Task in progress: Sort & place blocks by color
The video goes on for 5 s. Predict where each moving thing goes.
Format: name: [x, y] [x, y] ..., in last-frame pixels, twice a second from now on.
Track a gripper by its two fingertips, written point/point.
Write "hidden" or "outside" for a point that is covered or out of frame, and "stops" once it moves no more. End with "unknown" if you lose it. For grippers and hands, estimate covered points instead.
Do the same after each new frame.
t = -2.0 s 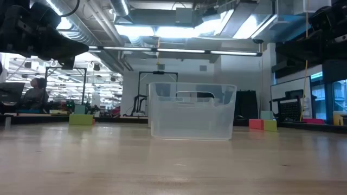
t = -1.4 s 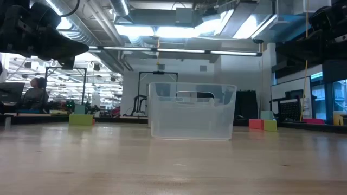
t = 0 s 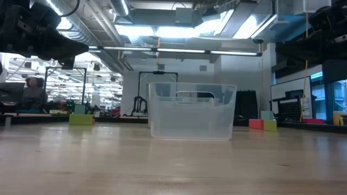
yellow-green block: [269, 125] [269, 125] [269, 125] [269, 125] [269, 125] [269, 125] [269, 125] [269, 125] [269, 125] [274, 126] [272, 107]
robot's right gripper: [276, 50]/[275, 51] [276, 50]/[275, 51] [276, 50]/[275, 51] [275, 51]/[274, 51] [286, 40]/[284, 41] outside [245, 13]/[245, 19] [264, 71]/[281, 75] [260, 117]/[278, 120] [272, 131]/[287, 133] [282, 130]/[286, 130]

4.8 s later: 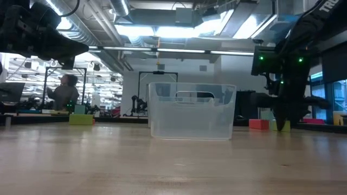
yellow-green block: [280, 126] [260, 79] [241, 33] [230, 4] [231, 2] [232, 1] [226, 2] [214, 4] [203, 7] [197, 9] [195, 10]
robot's left gripper: [89, 50]/[89, 50] [89, 50]/[89, 50] [89, 50]/[89, 50] [89, 50]/[89, 50] [89, 50]/[89, 50] [94, 5]/[94, 5] [141, 9]/[141, 9] [182, 8]/outside [198, 8]/outside [198, 4]/outside [197, 5]/[198, 2]
robot's right gripper: [281, 132]/[286, 133] [267, 110]/[271, 112] [224, 21]/[224, 26] [226, 5]/[224, 10] [228, 2]/[226, 6] [227, 1]/[225, 6] outside/[225, 2] outside/[208, 3] [195, 9]/[194, 13] [195, 10]/[194, 14] [197, 6]/[194, 18]

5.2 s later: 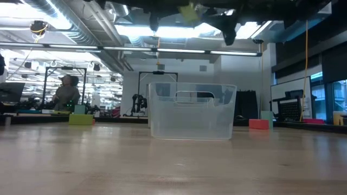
yellow-green block: [189, 13] [164, 7] [168, 4] [186, 67] [181, 118] [173, 123] stops
robot's left gripper: [188, 7]/[189, 4] outside outside [191, 59]/[191, 57] [187, 109]/[188, 109] [185, 111]/[187, 111] [187, 48]/[189, 41] outside outside [145, 20]/[147, 9] [90, 90]/[94, 89]
robot's right gripper: [204, 7]/[201, 22] outside/[215, 10] outside/[215, 6] outside stops

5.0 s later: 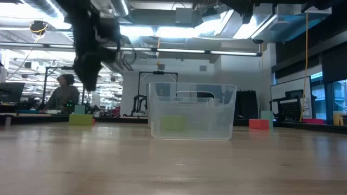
yellow-green block: [81, 120] [81, 120] [81, 120] [81, 120] [81, 120] [132, 76] [153, 42] [174, 7] [178, 0] [178, 0] [195, 41]
robot's left gripper: [90, 90]/[94, 89] [85, 107]/[87, 107] [82, 117]/[82, 118] [82, 118]/[82, 119] [82, 118]/[83, 118] [130, 78]/[133, 75] outside outside outside outside [200, 30]/[201, 23]

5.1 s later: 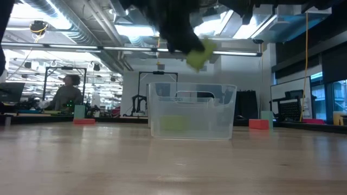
yellow-green block: [201, 54] [191, 87] [181, 112] [178, 116] [177, 123] stops
robot's left gripper: [201, 54]/[202, 49] [196, 100]/[195, 98] [180, 111]/[179, 110] [181, 111]/[179, 110] [180, 110]/[179, 107] [185, 70]/[186, 65] [193, 32]/[195, 26] [197, 28]/[199, 20] [183, 6]/outside outside outside
robot's right gripper: outside/[218, 1] outside/[218, 2] outside/[218, 1] outside/[219, 0] outside/[219, 1] outside/[219, 1] outside/[218, 2] outside/[218, 3] outside/[218, 5] [294, 16]/[300, 39] outside

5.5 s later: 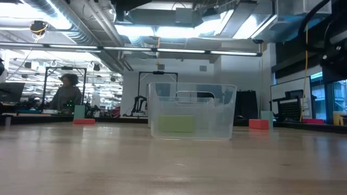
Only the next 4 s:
yellow-green block: hidden hidden hidden hidden hidden [256, 23] [189, 1] [188, 12] [190, 64]
robot's right gripper: outside outside outside outside outside [211, 16]/[210, 28] outside outside/[188, 4] [183, 63]/[184, 69]

